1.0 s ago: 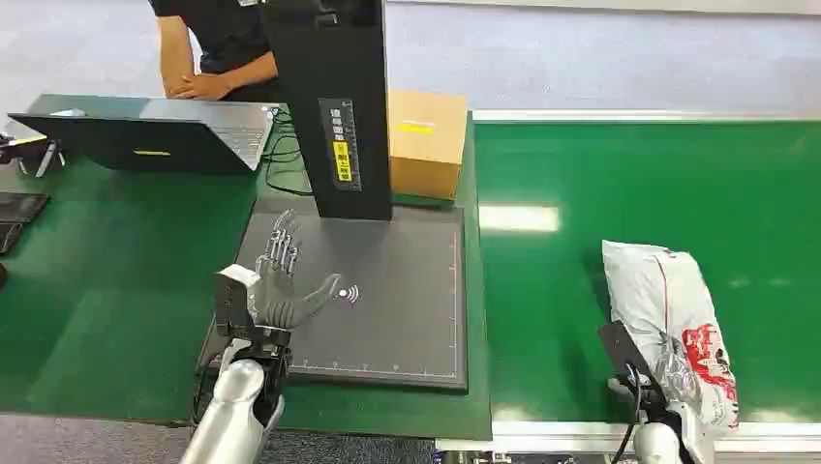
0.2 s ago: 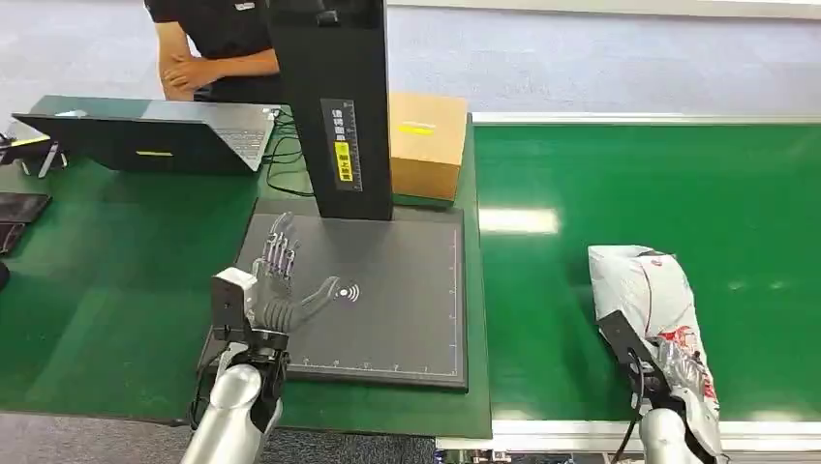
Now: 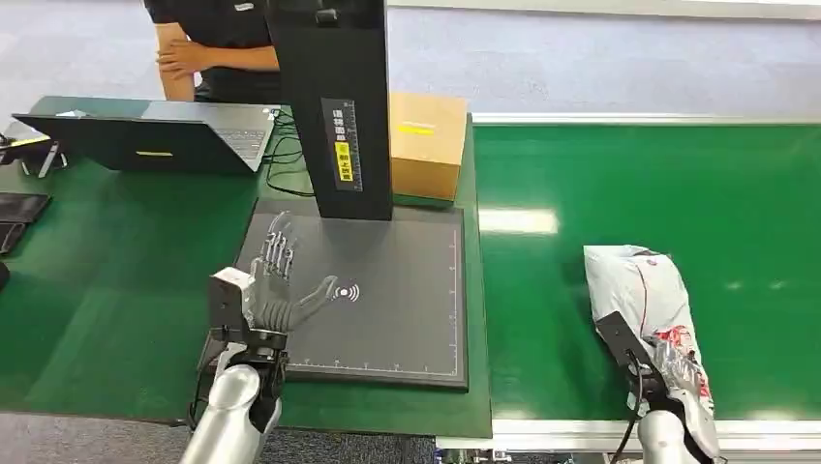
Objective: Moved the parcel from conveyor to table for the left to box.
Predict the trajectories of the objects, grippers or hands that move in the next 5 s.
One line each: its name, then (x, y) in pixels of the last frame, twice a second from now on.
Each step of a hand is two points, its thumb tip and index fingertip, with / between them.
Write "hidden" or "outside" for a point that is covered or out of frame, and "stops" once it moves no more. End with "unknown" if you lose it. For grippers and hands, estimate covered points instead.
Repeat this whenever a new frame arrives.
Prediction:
white plastic parcel with red print: (649, 333) (655, 244) (508, 211) (393, 276) (381, 274) (378, 274) (383, 280) stops
left robot hand: (333, 278)/(287, 213) (318, 272)/(268, 206) (309, 260)/(254, 194) (305, 245)/(246, 192) (300, 250)/(242, 192) (300, 249)/(241, 187) (313, 258)/(257, 191) (330, 270)/(278, 195) (362, 292)/(322, 201) (398, 322)/(384, 226) (415, 337)/(415, 240)
right robot hand: (635, 354)/(653, 337) (652, 305)/(666, 270) (541, 276)/(539, 235) (436, 311)/(418, 278) (430, 310)/(404, 273) (425, 315)/(417, 231) (445, 315)/(448, 222) (467, 316)/(483, 216) (500, 317)/(535, 220) (510, 316)/(549, 220) (516, 317)/(558, 222)
human hand: (171, 41)/(156, 53) (181, 19)/(158, 28) (169, 41)/(156, 50) (171, 38)/(159, 49) stops

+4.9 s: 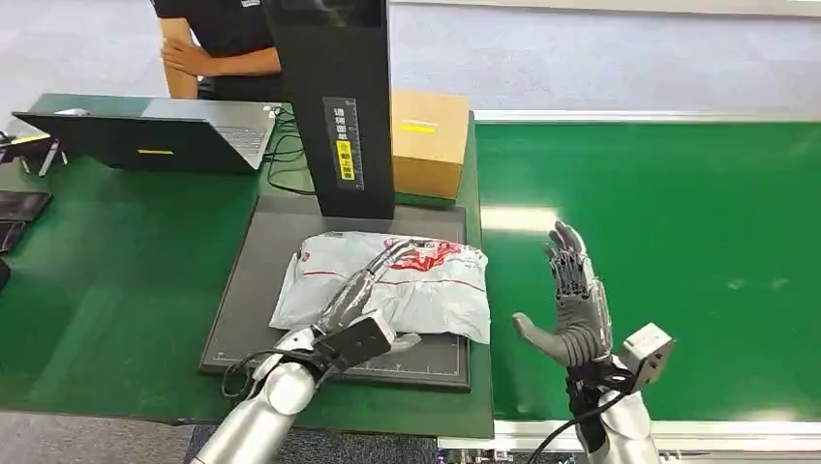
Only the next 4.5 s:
white plastic parcel with red print: (384, 285) (384, 285) (385, 286) (386, 299) (373, 287) (285, 252) (183, 244) (201, 286) (192, 288) (190, 290)
left robot hand: (418, 338)/(421, 240) (400, 331)/(393, 242) (385, 320)/(384, 251) (380, 314)/(378, 274) (366, 303)/(367, 275) (274, 257)/(260, 246) (175, 249)/(151, 247) (169, 251)/(96, 227) (156, 247)/(28, 233) (245, 241)/(171, 196)
human hand: (173, 37)/(163, 46) (173, 38)/(163, 46) (173, 46)/(162, 55) (173, 46)/(163, 54) (180, 42)/(168, 51) (187, 37)/(178, 49) (189, 33)/(177, 47) (189, 32)/(177, 53) (186, 27)/(178, 55) (218, 69)/(210, 78)

